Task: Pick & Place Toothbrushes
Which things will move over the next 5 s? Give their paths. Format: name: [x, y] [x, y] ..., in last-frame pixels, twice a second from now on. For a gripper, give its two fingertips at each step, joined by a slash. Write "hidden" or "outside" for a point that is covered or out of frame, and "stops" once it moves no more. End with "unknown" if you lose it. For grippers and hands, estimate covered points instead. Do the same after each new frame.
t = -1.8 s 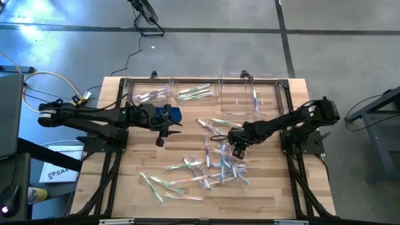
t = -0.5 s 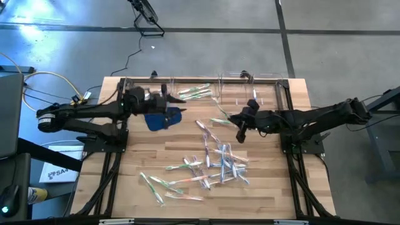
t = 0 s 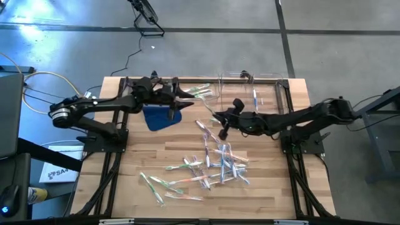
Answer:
green wrapped toothbrush: [209, 108] [204, 106] [204, 106] [204, 105] [204, 105] [203, 105] [203, 104] [201, 97] [199, 89] [196, 84] [193, 78]
robot's left gripper: [195, 98]/[194, 103] [197, 96]/[197, 102] [202, 101]/[201, 107] [205, 96]/[205, 102] [205, 97]/[205, 103] [205, 101]/[205, 101] [205, 103]/[205, 103] [205, 102]/[205, 103] [201, 89]/[201, 89] [194, 73]/[194, 73] [194, 78]/[194, 78]
robot's right gripper: [213, 114]/[214, 114] [208, 114]/[209, 113] [208, 113]/[209, 112] [209, 114]/[209, 113] [209, 112]/[209, 112] [209, 112]/[209, 111] [209, 113]/[210, 112] [209, 115]/[212, 110] [222, 122]/[226, 114] [231, 131]/[232, 131] [229, 138]/[229, 138]

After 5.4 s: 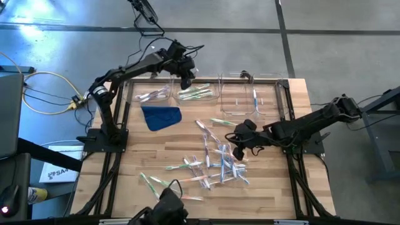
green wrapped toothbrush: [190, 74] [193, 79] [196, 85] [198, 90] stops
robot's left gripper: [194, 76]/[194, 77] [194, 78]/[194, 78] [198, 84]/[198, 85] [199, 80]/[200, 86] [200, 79]/[201, 84] [203, 78]/[203, 82] [202, 91]/[202, 91] [191, 108]/[191, 108] [187, 116]/[187, 116] [187, 124]/[187, 124] [187, 125]/[187, 125]

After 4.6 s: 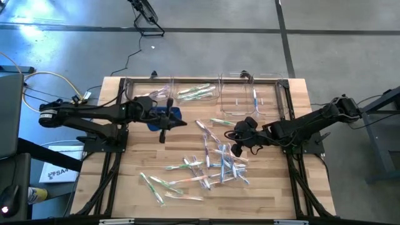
robot's right gripper: [229, 136]/[229, 136] [227, 136]/[227, 136] [227, 136]/[227, 136] [224, 131]/[224, 131] [231, 131]/[231, 131] [235, 146]/[235, 146] [235, 143]/[238, 141] [234, 142]/[238, 139] [229, 142]/[233, 140] [229, 150]/[234, 148] [230, 152]/[235, 150]

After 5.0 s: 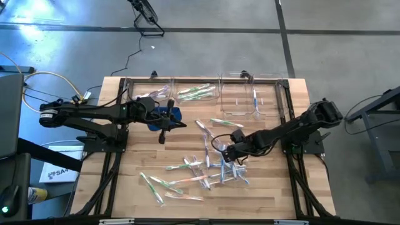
purple wrapped toothbrush: [233, 162] [233, 162] [233, 162] [233, 162] [233, 162] [233, 162] [233, 162] [233, 162] [235, 158] [238, 154] [239, 146]
robot's right gripper: [230, 152]/[235, 150] [231, 152]/[235, 150] [229, 151]/[234, 149] [230, 155]/[235, 153] [232, 159]/[237, 156] [231, 159]/[235, 156] [230, 159]/[235, 157] [230, 159]/[235, 157] [231, 157]/[232, 157] [234, 154]/[234, 154] [236, 145]/[236, 145]

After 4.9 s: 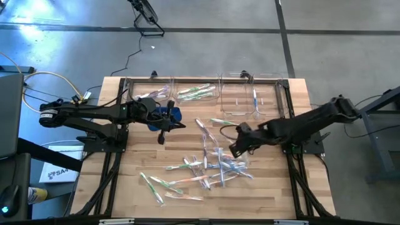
purple wrapped toothbrush: [241, 150] [230, 131] [220, 111] [209, 108] [204, 106] stops
robot's left gripper: [186, 127]/[186, 127] [190, 112]/[190, 112] [192, 102]/[192, 102] [196, 101]/[196, 101] [195, 103]/[195, 103] [195, 97]/[195, 102] [197, 98]/[197, 110] [199, 98]/[199, 108] [203, 97]/[203, 107] [205, 98]/[205, 103] [205, 101]/[205, 101]
robot's right gripper: [235, 147]/[235, 147] [235, 123]/[235, 123] [220, 113]/[221, 113] [209, 112]/[209, 112] [204, 107]/[204, 106] stops

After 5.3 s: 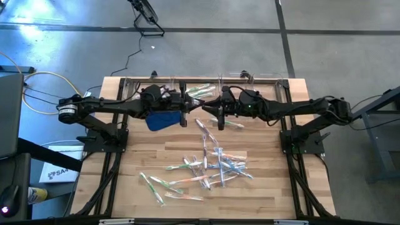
purple wrapped toothbrush: [202, 105] [201, 98] [171, 84] [155, 85] [153, 91] [154, 93] stops
robot's left gripper: [205, 102]/[205, 102] [199, 92]/[199, 92] [173, 74]/[173, 74] [154, 75]/[154, 75] [151, 80]/[151, 80] [149, 81]/[150, 83] [149, 81]/[151, 85] [147, 80]/[150, 84] [155, 73]/[158, 78] [171, 97]/[172, 102] [178, 116]/[178, 122]
robot's right gripper: [202, 108]/[203, 105] [217, 113]/[219, 104] [221, 122]/[223, 117] [215, 129]/[215, 128] [213, 135]/[213, 134] [210, 134]/[210, 133] [211, 134]/[211, 134] [210, 134]/[210, 133] [210, 134]/[210, 133] [208, 131]/[208, 131] [208, 131]/[208, 130]

